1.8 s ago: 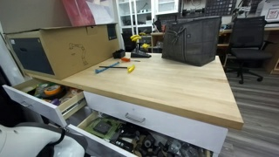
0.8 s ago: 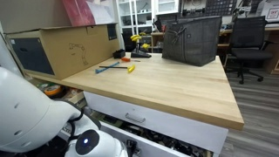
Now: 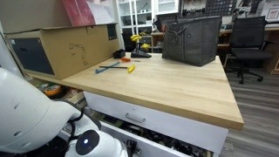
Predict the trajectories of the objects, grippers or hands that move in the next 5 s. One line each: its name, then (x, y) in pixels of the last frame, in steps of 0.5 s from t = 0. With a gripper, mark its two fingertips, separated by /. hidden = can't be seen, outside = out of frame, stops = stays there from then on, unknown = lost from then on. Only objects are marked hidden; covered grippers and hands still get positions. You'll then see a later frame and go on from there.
gripper: outside/(138, 153) outside/(137, 152) outside/(137, 151) outside/(135, 154) outside/(133, 155) outside/(135, 155) outside/(141, 150) outside/(134, 140) (124, 143)/(131, 125) (119, 145)/(128, 129) (119, 154)/(130, 137)

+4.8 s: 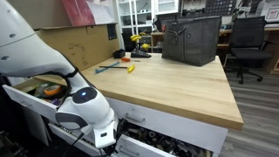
wide white drawer with electronics parts: (140, 139) (140, 139) (140, 139) (138, 141) (137, 141) (134, 143) (131, 145) (129, 146) stops
gripper: (118, 152)/(128, 135) (122, 152)/(132, 136) (122, 155)/(132, 141) outside/(130, 146) outside/(129, 148) outside/(127, 154) outside outside outside/(109, 150) (98, 135)/(104, 115) (92, 111)/(96, 93)

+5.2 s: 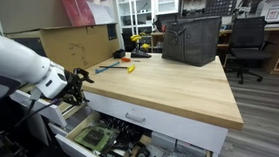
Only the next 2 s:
gripper: (89, 101)/(92, 83) (78, 83)/(83, 68) (72, 81)/(76, 68) (67, 79)/(71, 67) (59, 85)/(62, 74)

